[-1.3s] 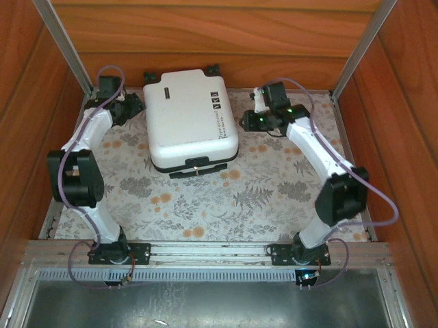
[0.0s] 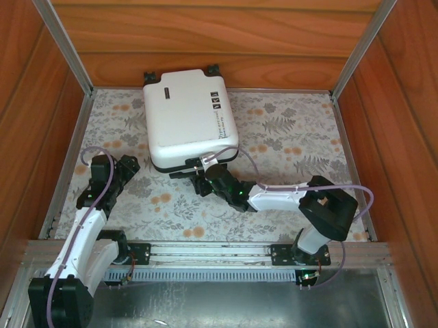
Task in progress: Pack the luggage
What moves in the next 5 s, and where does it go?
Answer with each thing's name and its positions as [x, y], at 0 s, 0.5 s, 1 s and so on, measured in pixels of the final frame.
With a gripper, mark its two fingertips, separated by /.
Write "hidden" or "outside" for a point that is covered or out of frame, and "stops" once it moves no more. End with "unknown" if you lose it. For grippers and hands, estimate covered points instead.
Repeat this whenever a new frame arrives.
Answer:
white hard-shell suitcase: [190, 121] [190, 120] [193, 118] [193, 116] [195, 115] [203, 111] [212, 109] [212, 109] [212, 109] [200, 112] [189, 115]
robot's left gripper: [123, 171]/[136, 158] [125, 171]/[138, 159] [151, 196]/[162, 185] [167, 197]/[178, 183] [190, 176]/[197, 161] [209, 163]/[209, 154] [211, 169]/[211, 159] [208, 168]/[210, 159] [211, 159]/[212, 156] [192, 158]/[192, 155] [164, 167]/[165, 163]
robot's right gripper: [190, 177]/[204, 171] [194, 169]/[201, 167] [204, 167]/[204, 167] [205, 165]/[205, 165] [207, 165]/[207, 165] [216, 158]/[216, 158] [218, 159]/[218, 159] [216, 160]/[216, 160] [220, 159]/[220, 159] [227, 160]/[227, 160] [227, 164]/[227, 164]

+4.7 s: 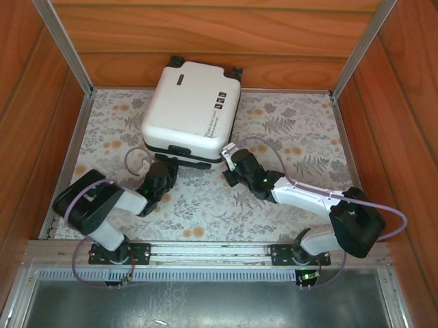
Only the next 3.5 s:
white hard-shell suitcase: [192, 114] [186, 116] [184, 122] stops
robot's left gripper: [174, 160]/[175, 157] [161, 167]/[163, 164] [164, 175]/[165, 172] [182, 176]/[202, 170] [122, 114]/[152, 113] [92, 165]/[115, 154] [108, 148]/[131, 144] [112, 145]/[136, 143]
robot's right gripper: [228, 163]/[228, 163] [226, 160]/[226, 160] [257, 144]/[271, 142] [280, 149]/[299, 153] [282, 151]/[302, 154] [275, 150]/[299, 149] [273, 147]/[295, 144] [276, 143]/[298, 142]

